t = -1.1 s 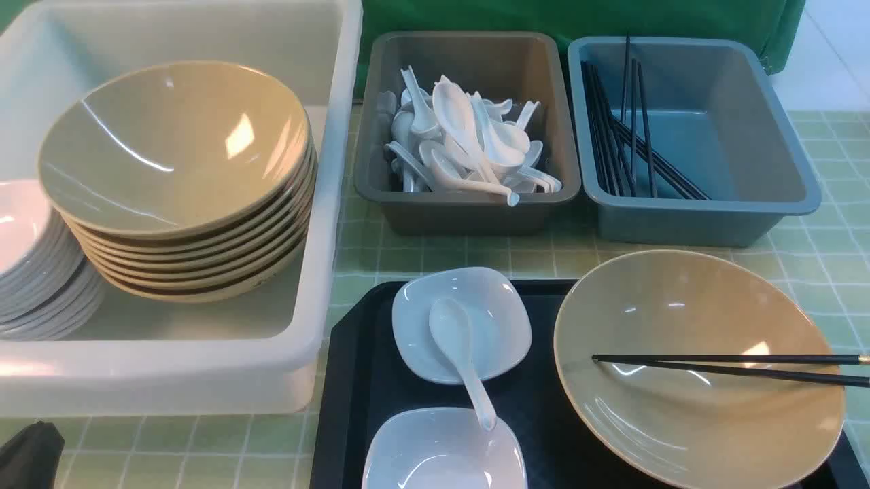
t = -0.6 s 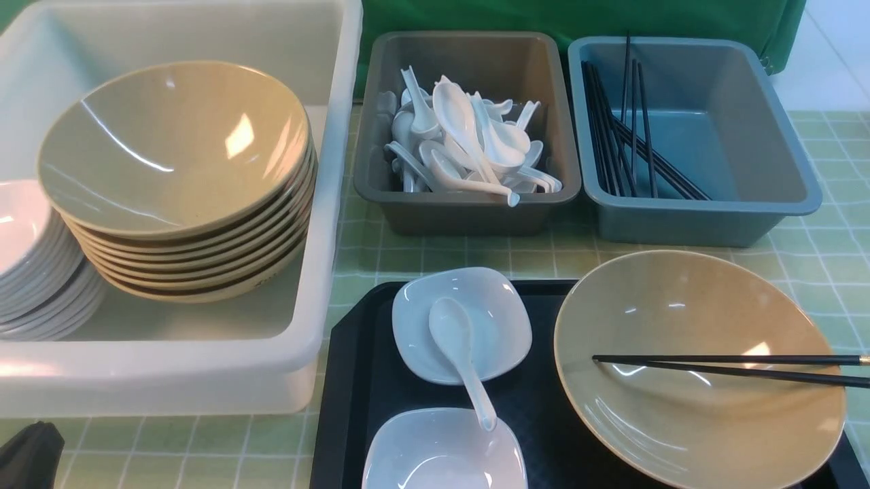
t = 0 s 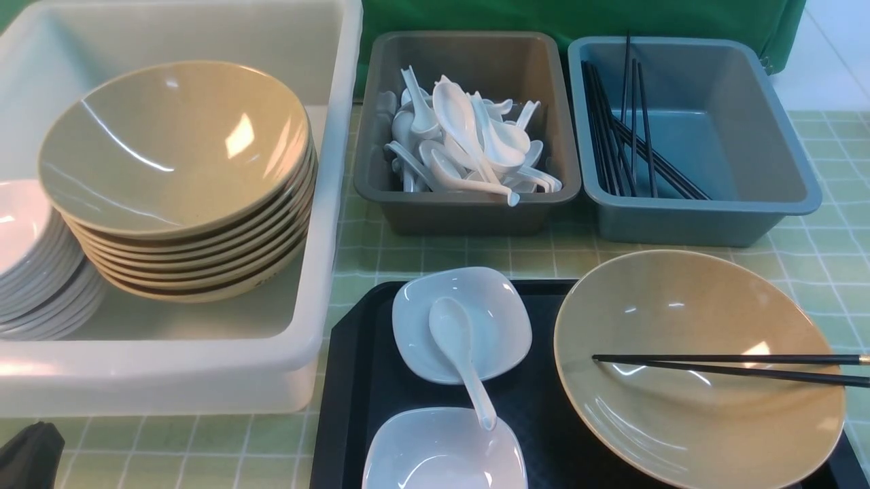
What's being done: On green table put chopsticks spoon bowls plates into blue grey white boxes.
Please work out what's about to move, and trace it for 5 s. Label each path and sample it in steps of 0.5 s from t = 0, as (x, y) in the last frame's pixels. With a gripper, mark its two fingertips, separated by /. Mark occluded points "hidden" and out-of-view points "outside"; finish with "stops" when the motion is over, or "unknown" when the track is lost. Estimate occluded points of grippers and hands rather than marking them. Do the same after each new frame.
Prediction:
pair of black chopsticks: (735, 367) (735, 367) (735, 367) (735, 367) (735, 367) (735, 367) (735, 367) (729, 352) (746, 206) (661, 109) (635, 126)
robot's left gripper: (52, 435)/(52, 435) (52, 435)/(52, 435) (11, 382)/(11, 382) outside outside (193, 269)/(193, 269) (295, 344)/(296, 344) (295, 335)/(295, 335) (294, 321)/(294, 321) (292, 299)/(292, 299) (292, 299)/(292, 299)
robot's right gripper: outside outside outside outside outside (796, 296)/(820, 282) (709, 353)/(725, 305) (702, 369)/(704, 362) (688, 174)/(691, 171) (655, 77)/(657, 80) (660, 68)/(678, 84)

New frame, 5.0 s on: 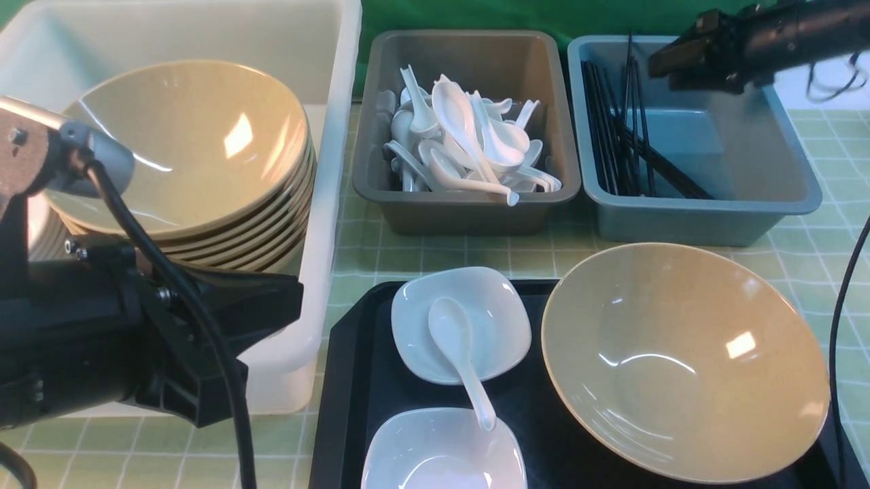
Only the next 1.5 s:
robot's left gripper: (292, 299)/(292, 299) (274, 308)/(274, 308) (212, 376)/(212, 376) (200, 385)/(200, 385)
robot's right gripper: (663, 64)/(682, 79) (525, 56)/(554, 45) (425, 329)/(462, 305) (443, 392)/(481, 371)

